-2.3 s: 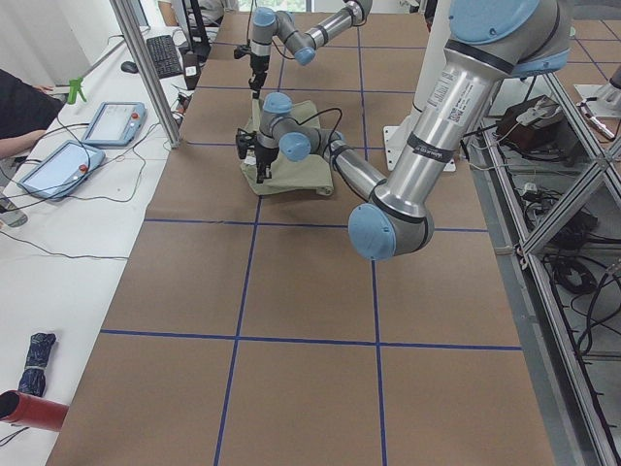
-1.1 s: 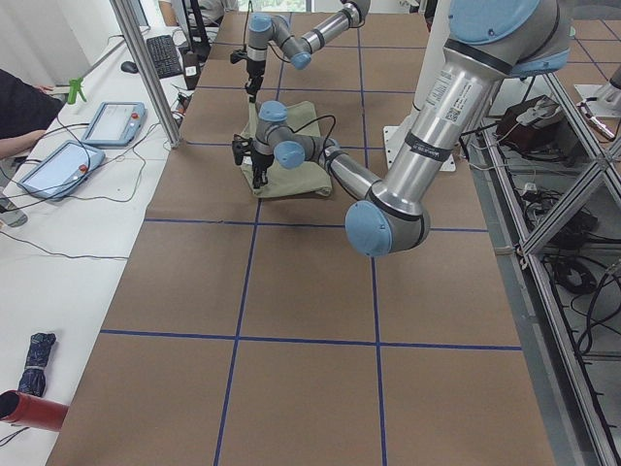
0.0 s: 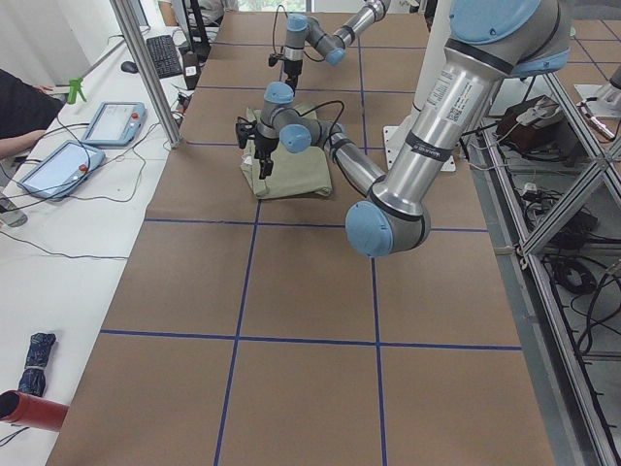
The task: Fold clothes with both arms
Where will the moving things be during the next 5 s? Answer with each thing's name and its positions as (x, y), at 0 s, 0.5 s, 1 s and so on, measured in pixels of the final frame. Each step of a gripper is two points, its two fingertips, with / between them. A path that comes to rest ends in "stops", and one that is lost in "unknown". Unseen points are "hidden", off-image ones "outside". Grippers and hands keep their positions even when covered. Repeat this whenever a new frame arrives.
olive green shirt: (286, 152) (286, 152) (289, 151) (300, 144) (310, 137) (320, 131) (329, 128) stops
robot's left gripper: (262, 179)/(258, 160) (264, 177)/(259, 158) (264, 177)/(259, 158) (264, 176)/(259, 157) (264, 175)/(259, 156) (263, 175)/(258, 157) (270, 171)/(266, 152) (311, 166)/(306, 148) (346, 165)/(338, 148) (341, 169)/(334, 154) (337, 170)/(332, 160)
robot's right gripper: (289, 104)/(293, 98) (302, 110)/(306, 103) (306, 113)/(308, 108) (308, 110)/(308, 109) (333, 101)/(333, 100) (378, 96)/(378, 95) (388, 95)/(388, 90) (354, 85)/(358, 79) (333, 82)/(338, 77) stops

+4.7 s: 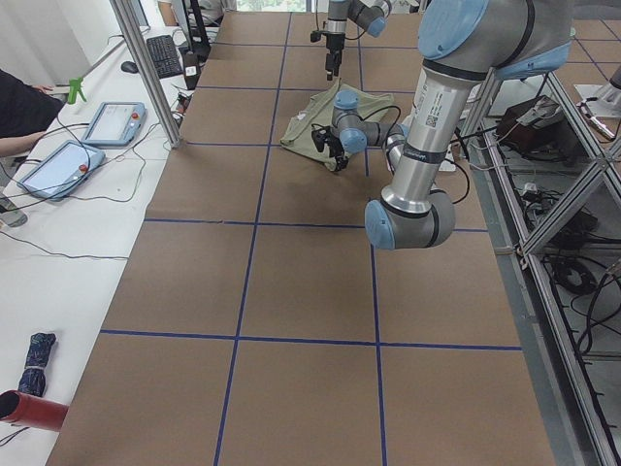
olive green shirt: (335, 125) (330, 128) (325, 130) (311, 134) (294, 138) (287, 139) stops
robot's left gripper: (338, 171)/(332, 157) (334, 167)/(332, 163) (312, 167)/(311, 165) (272, 165)/(272, 163) (239, 154)/(239, 152) (227, 148)/(227, 146) (218, 155)/(219, 138) (228, 157)/(232, 138) (261, 140)/(267, 119) (266, 135)/(272, 114) (266, 137)/(272, 116)
robot's right gripper: (330, 82)/(336, 78) (329, 81)/(335, 77) (328, 80)/(334, 76) (326, 80)/(332, 75) (324, 81)/(331, 76) (323, 81)/(329, 77) (316, 85)/(322, 79) (305, 100)/(308, 89) (298, 112)/(298, 99) (294, 120)/(293, 107) (295, 125)/(293, 112)

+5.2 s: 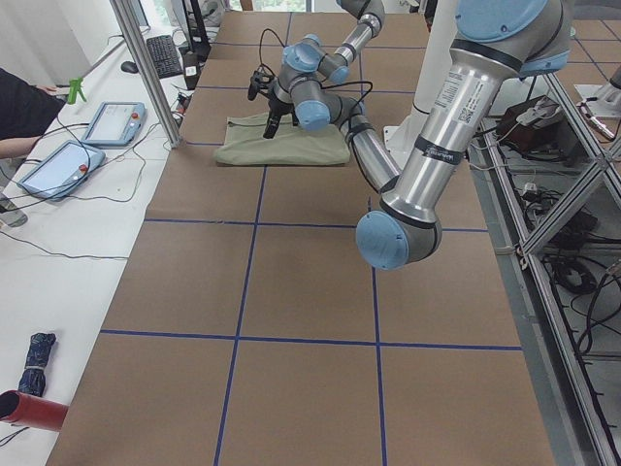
robot's right gripper: (296, 126)/(294, 112) (297, 126)/(295, 112) (296, 124)/(294, 110) (295, 122)/(293, 108) (295, 121)/(293, 108) (294, 118)/(292, 104) (295, 112)/(293, 98) (293, 108)/(291, 94) (284, 115)/(281, 101) (278, 118)/(274, 104) (272, 117)/(268, 103)

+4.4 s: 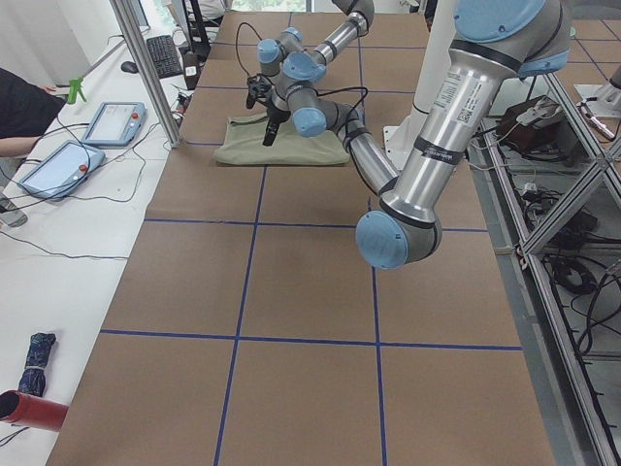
robot's left gripper: (265, 145)/(271, 124) (265, 145)/(271, 124) (265, 145)/(271, 123) (265, 143)/(271, 122) (265, 143)/(271, 121) (267, 143)/(272, 122) (298, 146)/(299, 125) (330, 152)/(324, 133) (341, 161)/(332, 144) (345, 164)/(337, 148) (344, 164)/(338, 152)
robot's right gripper: (278, 118)/(275, 104) (273, 117)/(269, 103) (265, 119)/(262, 105) (258, 116)/(256, 101) (251, 111)/(249, 97) (249, 109)/(247, 95) (271, 95)/(269, 83) (296, 85)/(295, 75) (302, 86)/(301, 76) stops

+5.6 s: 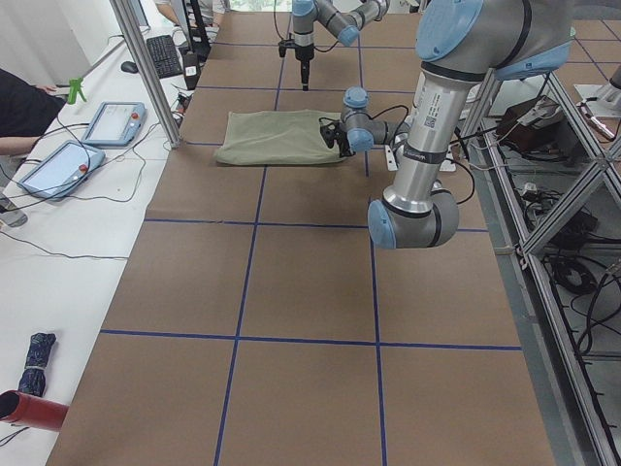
olive green shirt: (284, 138) (284, 138) (284, 138) (285, 138) (285, 138) (285, 138) (286, 137) (286, 137) (291, 138) (299, 141) (307, 144)
robot's left gripper: (342, 157)/(341, 155) (343, 153)/(342, 152) (344, 151)/(343, 150) (345, 150)/(344, 149) (346, 150)/(345, 149) (346, 150)/(346, 149) (346, 149)/(346, 148) (346, 149)/(346, 148) (350, 142)/(350, 140) (371, 132)/(370, 131) (373, 132)/(372, 131)
robot's right gripper: (307, 92)/(307, 81) (320, 108)/(325, 98) (328, 116)/(338, 106) (335, 121)/(345, 110) (337, 122)/(347, 112) (339, 123)/(346, 115) (340, 123)/(345, 118) (339, 121)/(340, 120) (341, 116)/(342, 115) (357, 104)/(358, 103) (355, 104)/(356, 103)

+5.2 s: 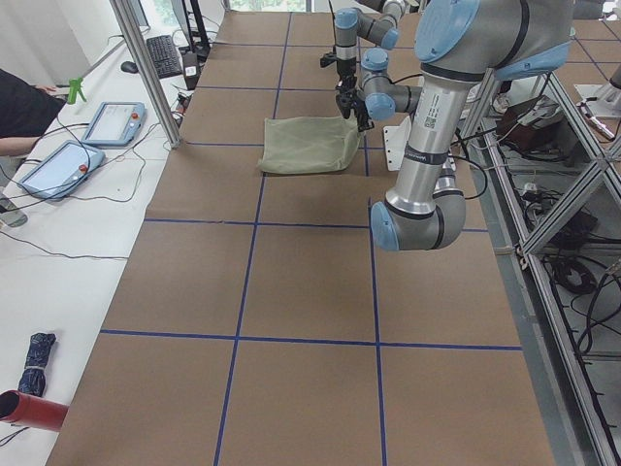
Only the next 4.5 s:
olive green shirt: (310, 145) (302, 146) (295, 146) stops
robot's left gripper: (359, 132)/(358, 131) (312, 140)/(312, 138) (285, 145)/(285, 143) (257, 161)/(253, 149) (246, 174)/(243, 155) (235, 187)/(236, 167) (230, 193)/(231, 173) stops
robot's right gripper: (346, 106)/(346, 105) (314, 109)/(315, 109) (291, 115)/(292, 114) (270, 115)/(279, 111) (264, 107)/(277, 101) (290, 123)/(298, 115) (301, 141)/(305, 129) (286, 145)/(289, 132) (260, 141)/(265, 127) (246, 125)/(251, 112)

